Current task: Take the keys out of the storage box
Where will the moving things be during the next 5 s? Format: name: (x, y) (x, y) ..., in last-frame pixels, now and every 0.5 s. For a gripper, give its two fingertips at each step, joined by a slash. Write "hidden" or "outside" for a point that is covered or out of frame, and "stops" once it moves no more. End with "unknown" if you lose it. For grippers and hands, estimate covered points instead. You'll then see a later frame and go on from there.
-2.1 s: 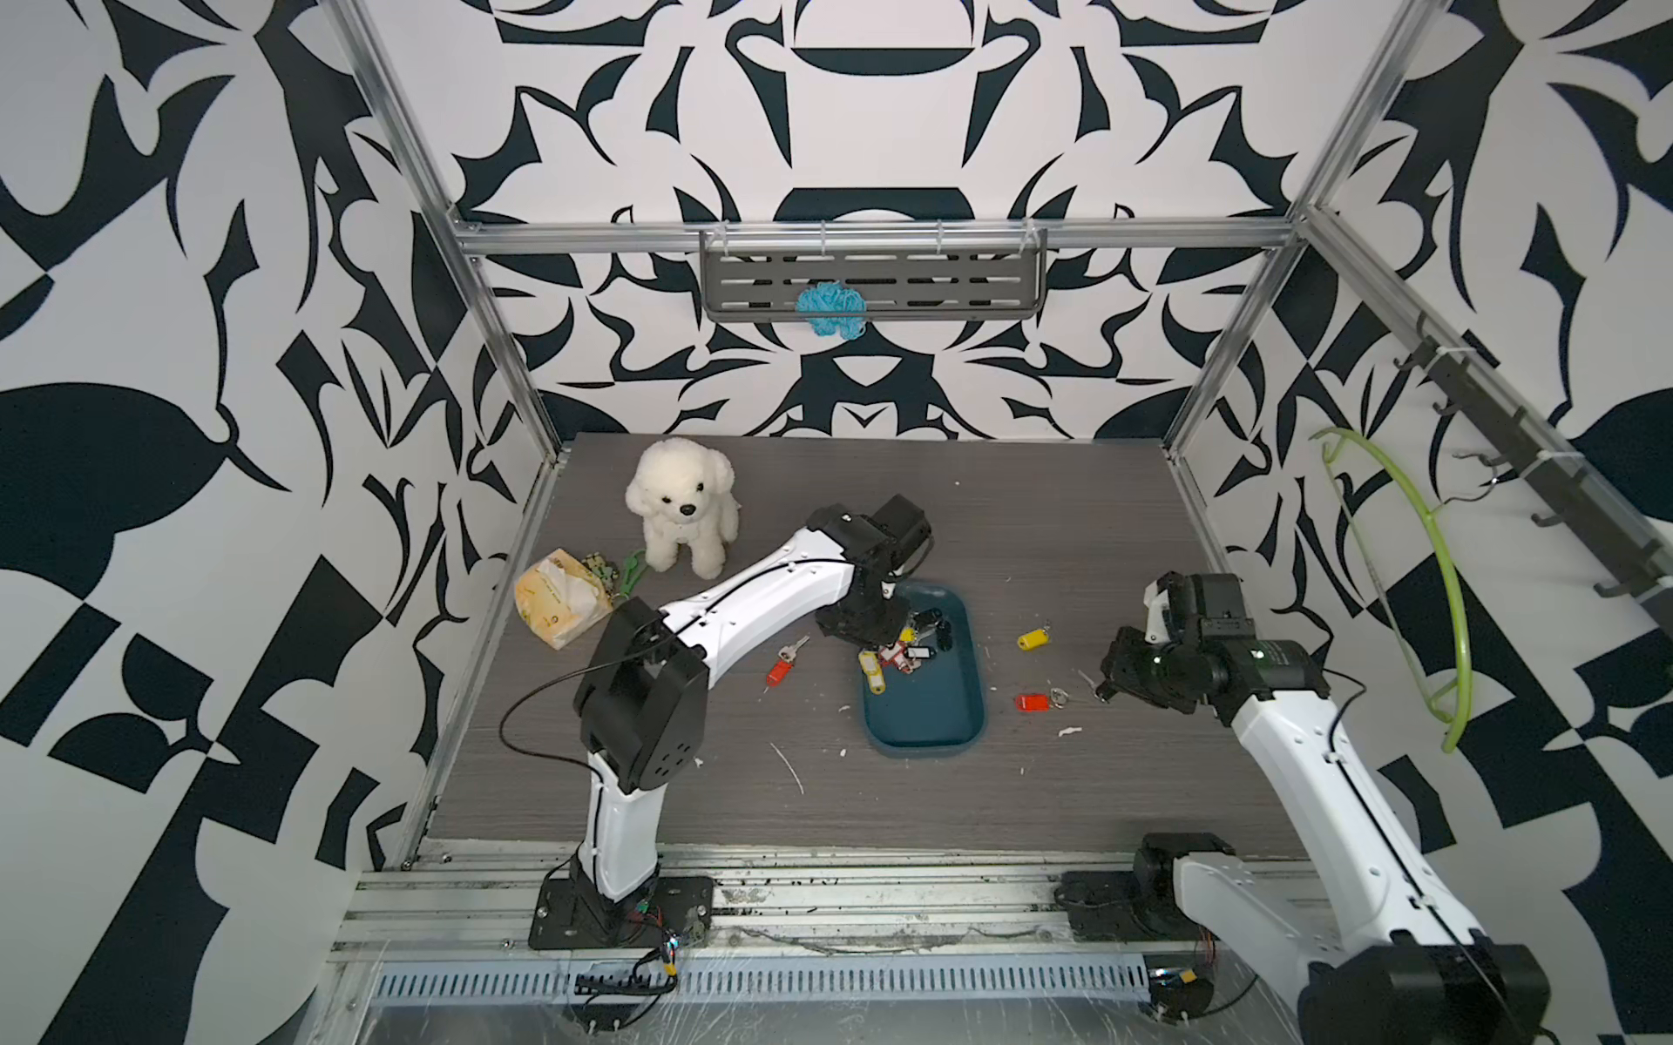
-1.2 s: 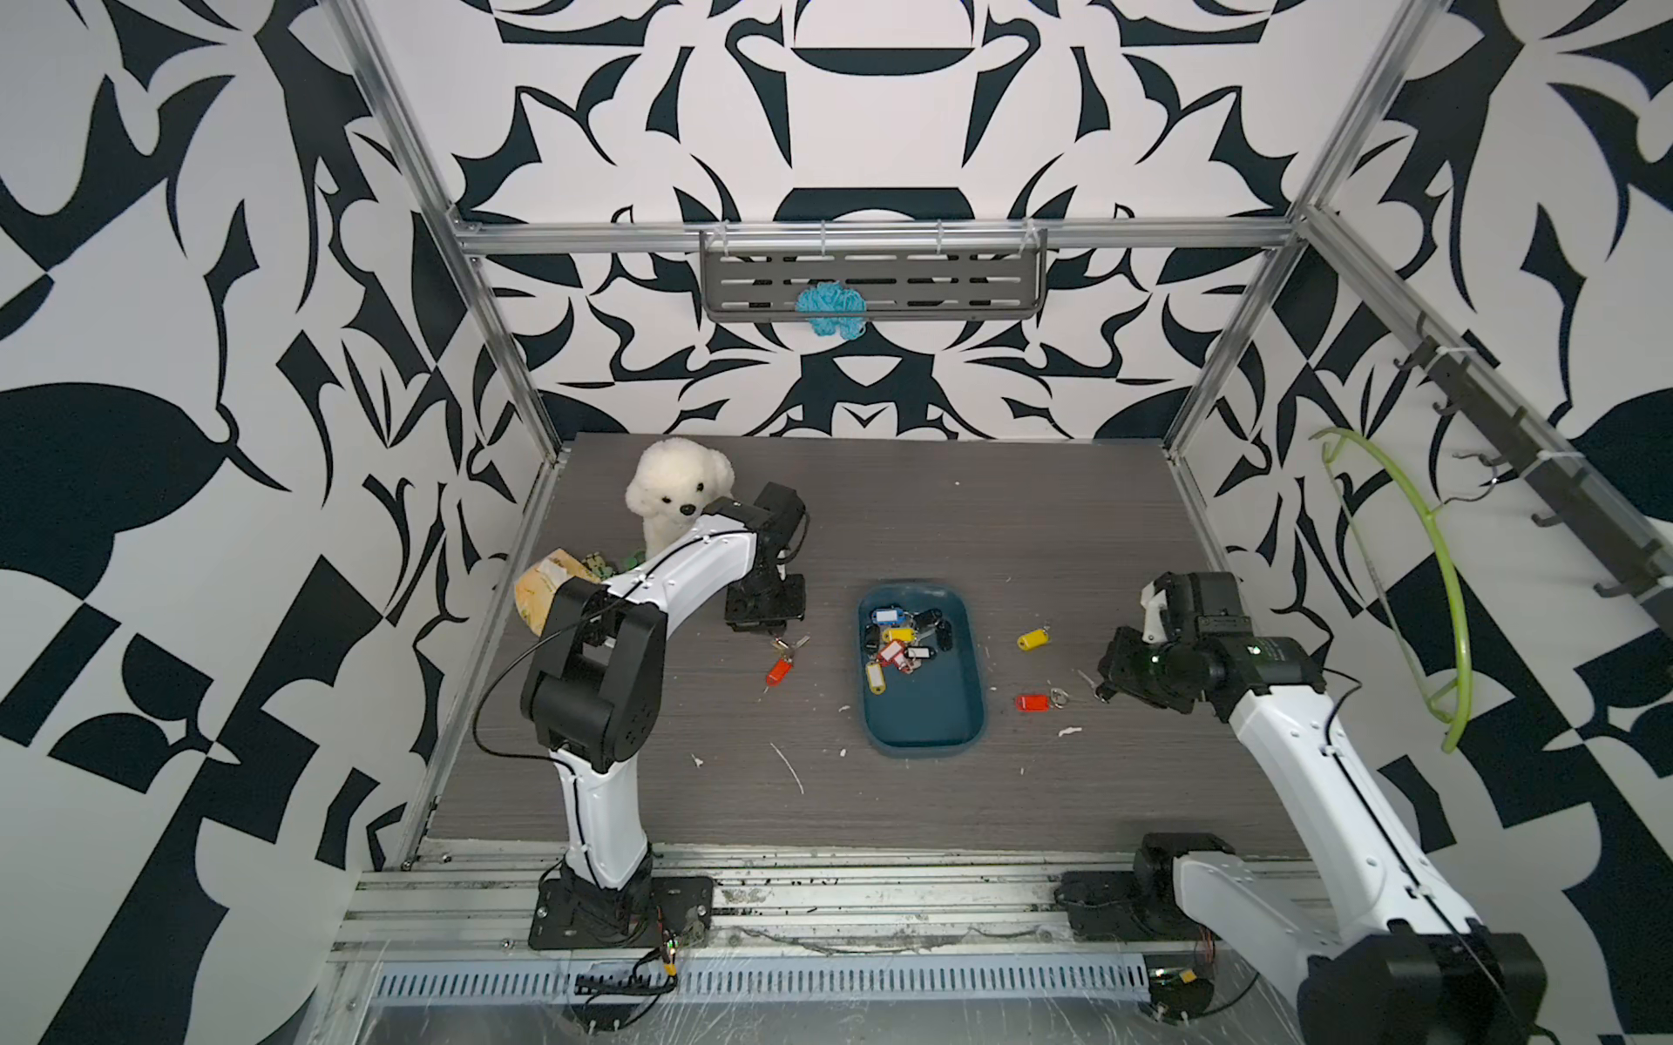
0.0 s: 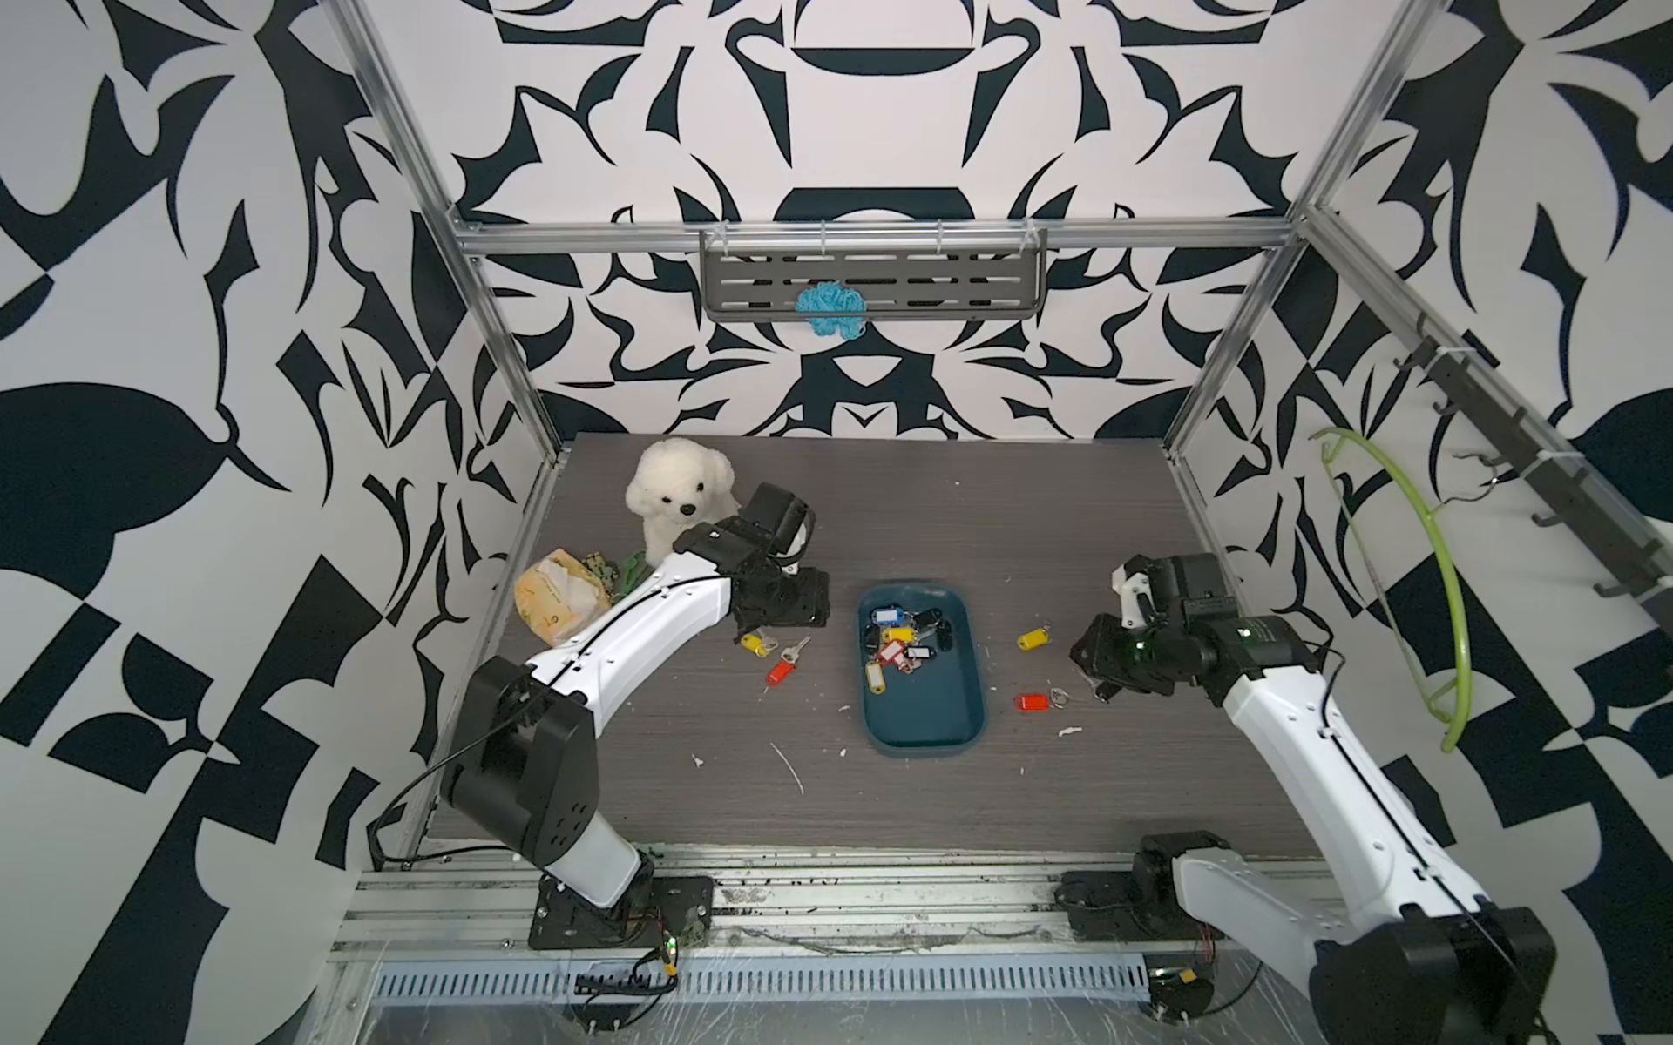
robot's left gripper: (785, 614)/(829, 613) (907, 646)/(947, 656) (892, 670)/(933, 672) (888, 676)/(920, 676) (898, 674)/(914, 674) (904, 670)/(905, 670) (896, 666)/(897, 666) (892, 663)/(893, 663) (857, 617)/(858, 617) (758, 629)/(758, 629) (760, 658)/(761, 658)

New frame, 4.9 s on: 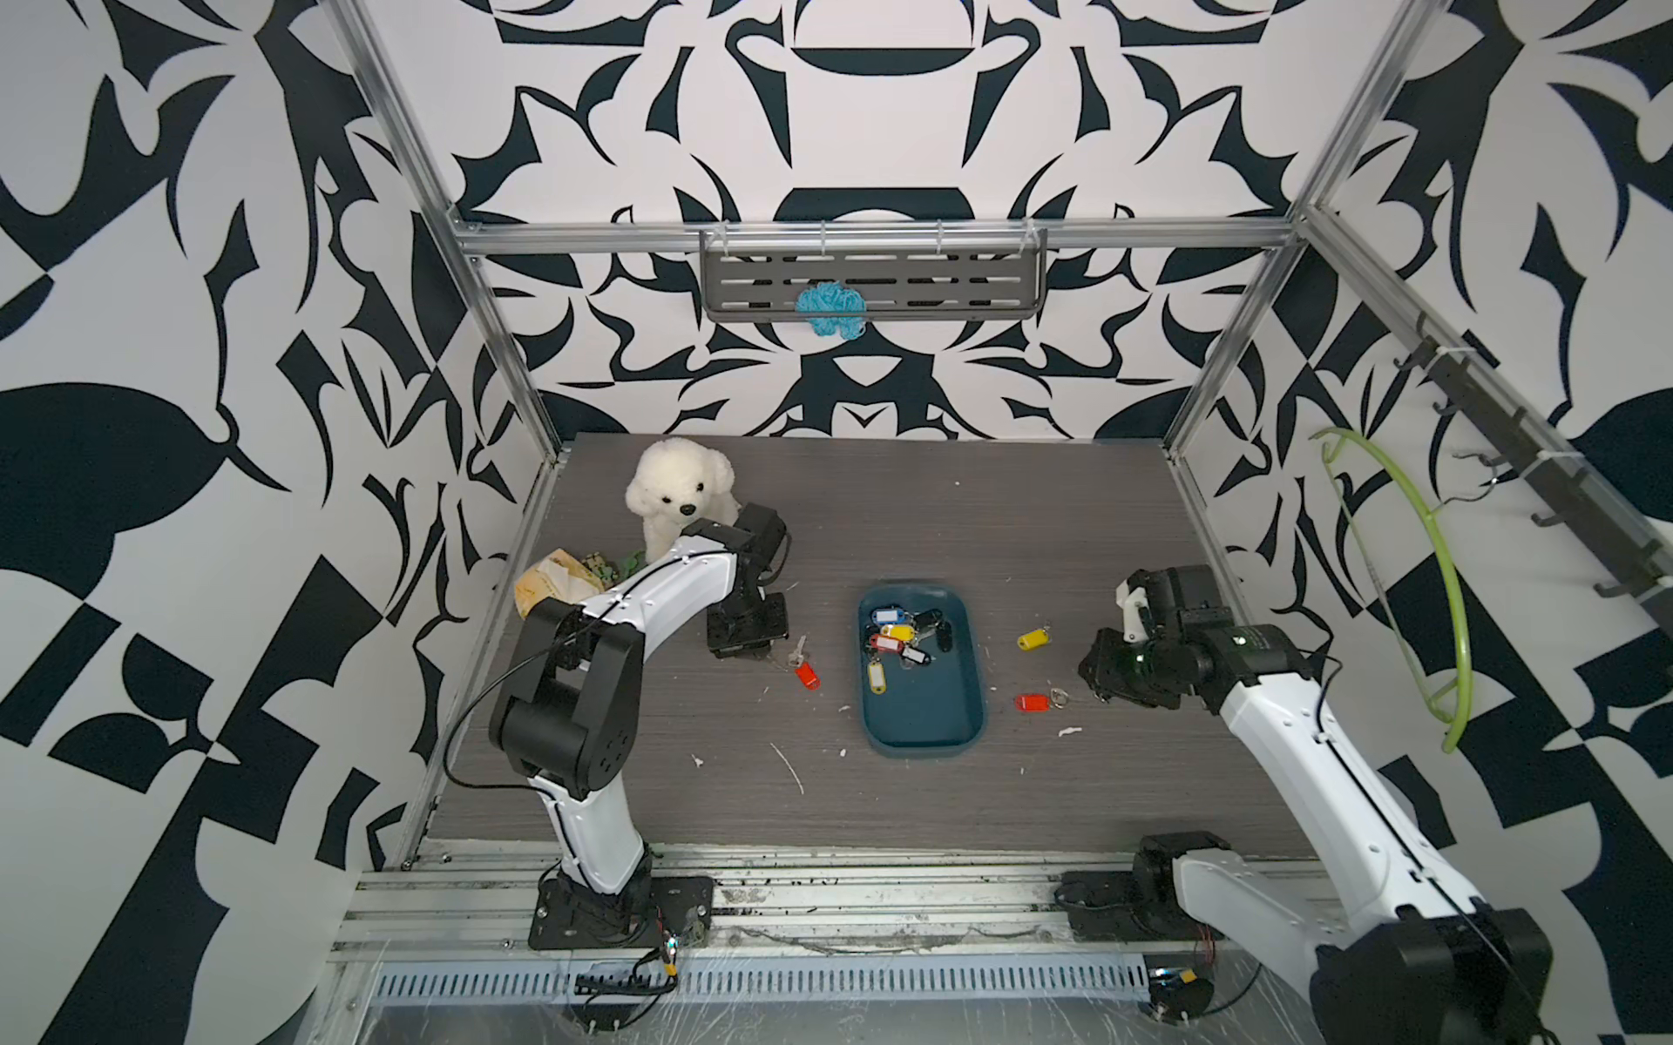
key with black and white tag: (912, 656) (912, 656) (912, 656) (912, 656) (912, 656) (912, 656) (922, 647) hidden (1085, 606) (1089, 635) (1074, 635)
robot's left gripper: (762, 656)/(762, 656) (712, 690)/(774, 676) (705, 650)/(768, 635) (712, 642)/(775, 628) (720, 647)/(781, 634) (723, 649)/(784, 636) (724, 649)/(784, 636) (725, 648)/(785, 635) (727, 650)/(786, 636) stops
robot's right gripper: (1079, 670)/(1100, 677) (1052, 653)/(1080, 661) (940, 643)/(966, 644) (905, 635)/(928, 637) (897, 651)/(918, 651) (904, 652)/(907, 652) (912, 644)/(913, 644) (946, 607)/(947, 607) (1085, 593)/(1086, 593) (1095, 624)/(1103, 628) (1097, 603)/(1128, 619)

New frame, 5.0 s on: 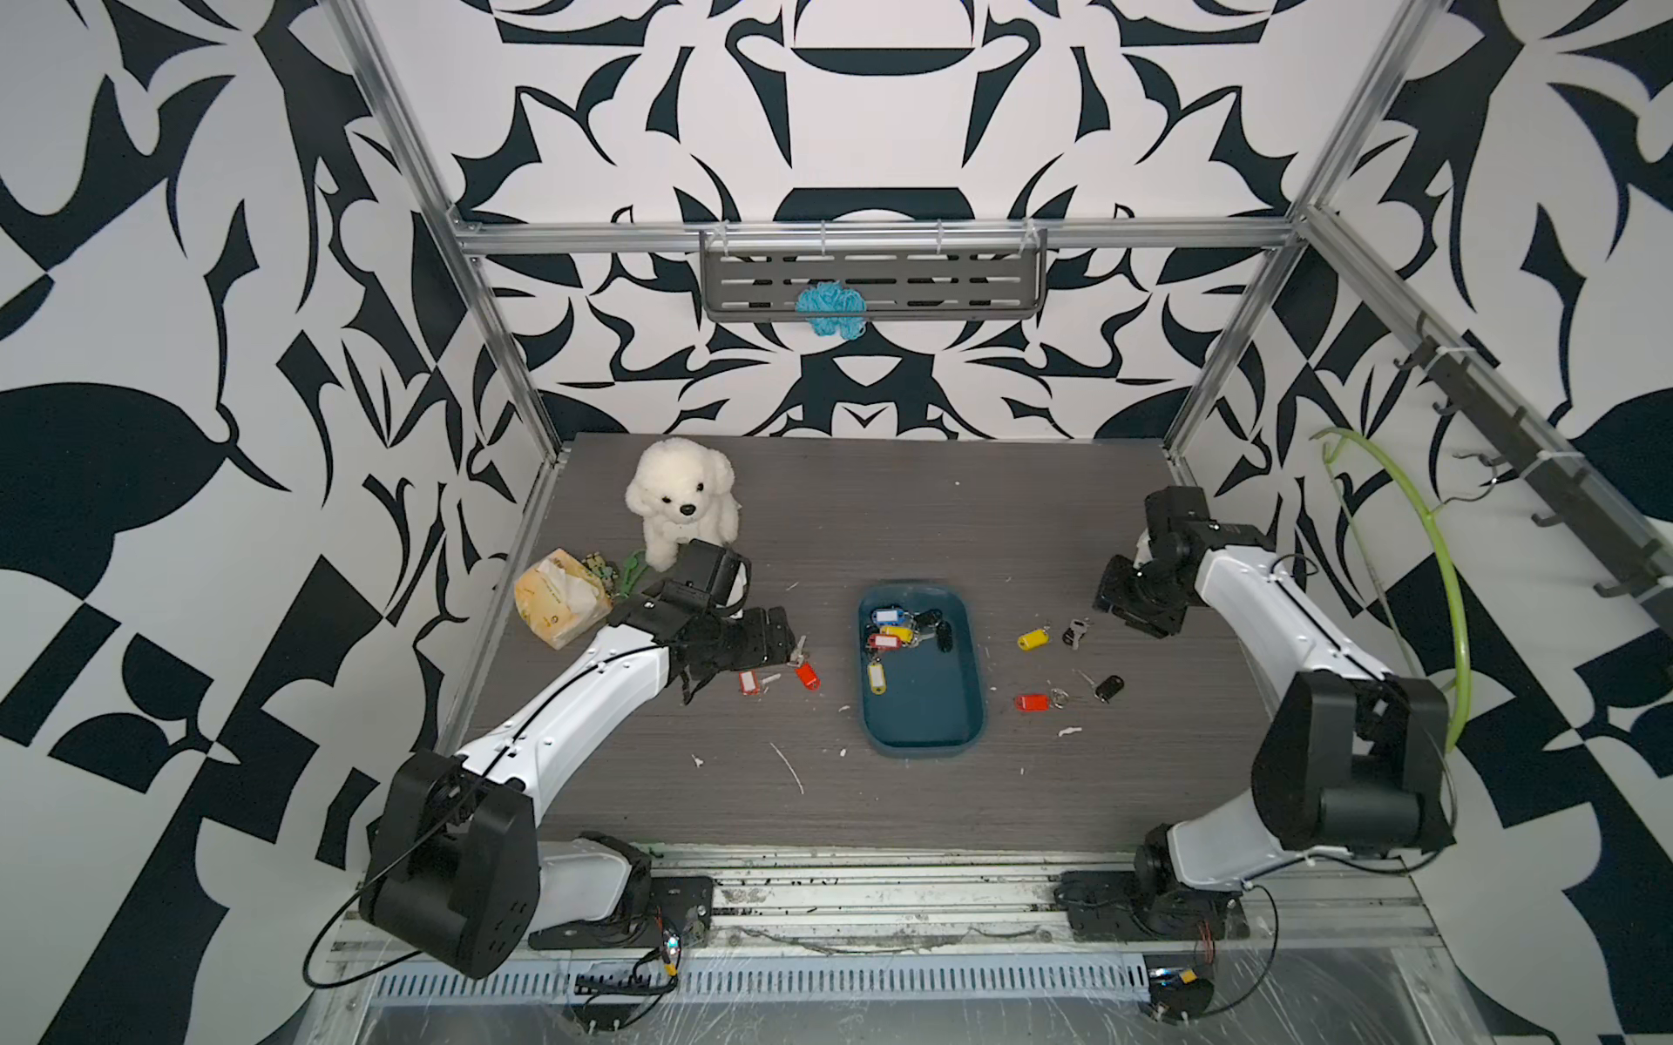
key with yellow tag: (873, 671) (873, 671) (873, 671) (873, 673) (873, 677) (876, 675) (879, 673) (883, 663) (783, 648) (708, 668) hidden
robot's left gripper: (737, 655)/(794, 644) (843, 618)/(903, 627) (895, 642)/(936, 646) (882, 655)/(916, 656) (867, 666)/(900, 669) (879, 665)/(889, 666) (883, 666)/(883, 666) (896, 644)/(897, 644) (807, 615)/(808, 615) (696, 665)/(696, 665) (693, 670)/(722, 658)
robot's right gripper: (1095, 606)/(1127, 621) (1105, 632)/(1133, 646) (1102, 656)/(1127, 669) (1099, 659)/(1121, 671) (1097, 660)/(1119, 671) (1097, 660)/(1118, 671) (1097, 660)/(1117, 670) (1097, 662)/(1116, 672) (1097, 662)/(1115, 672) (1094, 665)/(1113, 674) (1068, 669)/(1096, 681)

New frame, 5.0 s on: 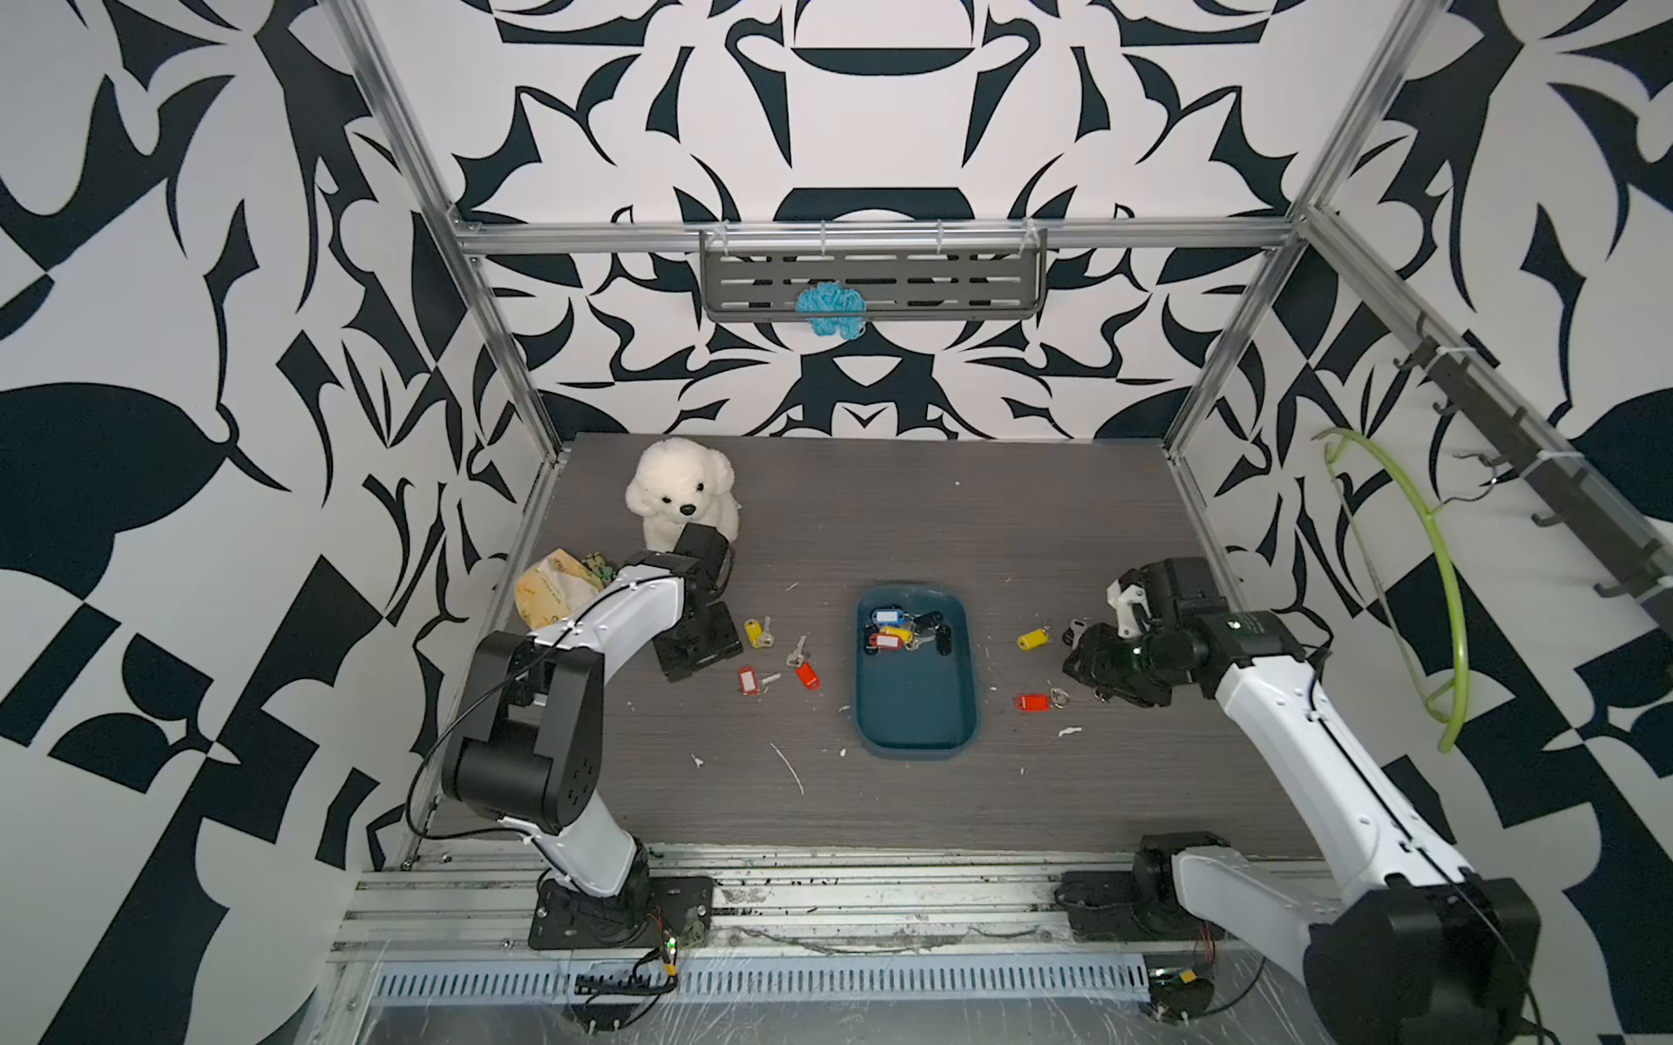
robot's left gripper: (690, 672)/(727, 656) (672, 645)/(734, 615) (683, 636)/(745, 610) (692, 633)/(752, 608) (697, 635)/(757, 611) stops
robot's right gripper: (1063, 668)/(1093, 680) (961, 635)/(983, 638) (907, 627)/(927, 629) (900, 634)/(916, 637) (907, 632)/(925, 635) (910, 634)/(927, 637) (907, 634)/(925, 638) (903, 641)/(925, 644) (902, 642)/(920, 645) stops

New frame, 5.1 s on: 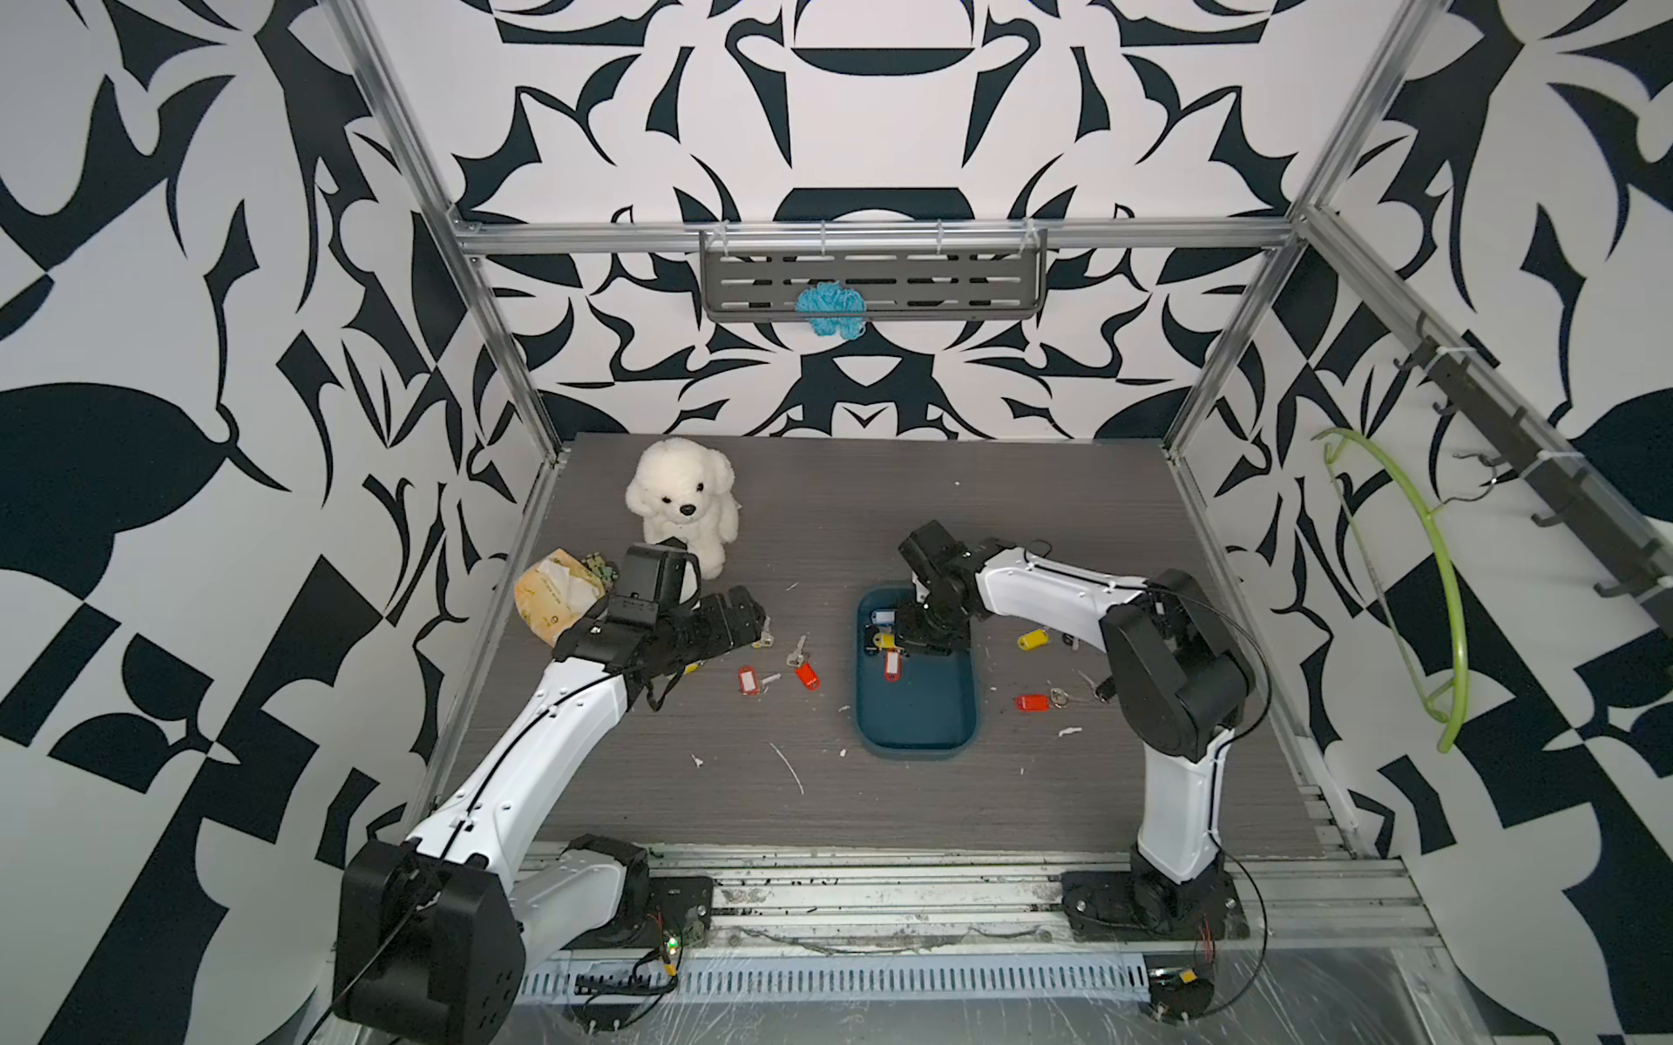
key with yellow tag: (891, 640) (907, 643) (923, 640) (1049, 624) (1113, 642) (1132, 667) stops
robot's left gripper: (705, 638)/(763, 615) (706, 639)/(764, 615) (708, 639)/(766, 616) (717, 642)/(775, 621) (729, 647)/(787, 630) (740, 657)/(800, 645) (855, 634)/(910, 644) (895, 642)/(922, 659) stops
robot's right gripper: (907, 650)/(908, 650) (917, 639)/(917, 639) (932, 623)/(933, 623) (1067, 585)/(1068, 586) (1130, 642)/(1130, 642) (1117, 632)/(1145, 651) (1129, 611)/(1156, 630) (1121, 640)/(1147, 657) stops

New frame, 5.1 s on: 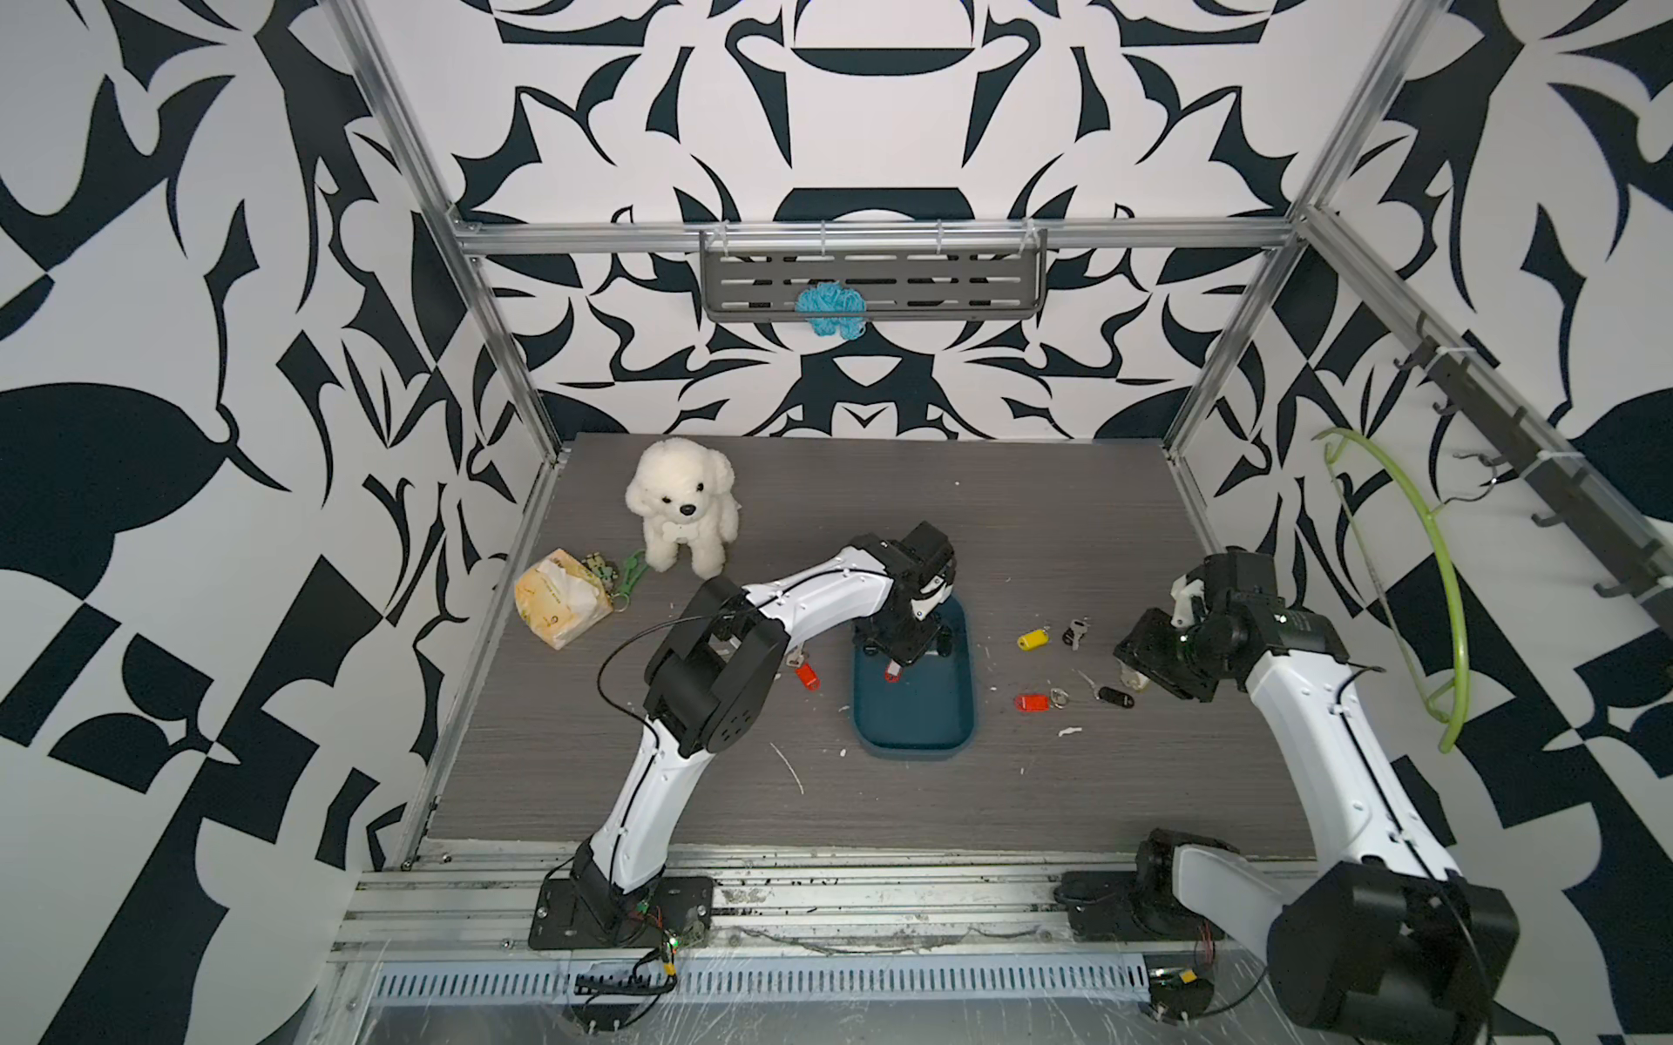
key with pink tag: (902, 661) (899, 666) (892, 651) (857, 629) (744, 642) (715, 708) (706, 721) stops
robot's left gripper: (897, 647)/(914, 660) (906, 652)/(908, 654) (906, 652)/(906, 652) (841, 595)/(842, 595) (738, 638)/(738, 638) (700, 695)/(734, 684) (682, 676)/(741, 656) (694, 659)/(751, 639) (702, 661)/(758, 642) stops
robot's right gripper: (1116, 651)/(1140, 667) (1116, 651)/(1140, 667) (1115, 653)/(1139, 668) (1113, 662)/(1136, 677) (1110, 662)/(1132, 677) (1103, 662)/(1127, 679) (1042, 637)/(1067, 647) (927, 615)/(951, 621) stops

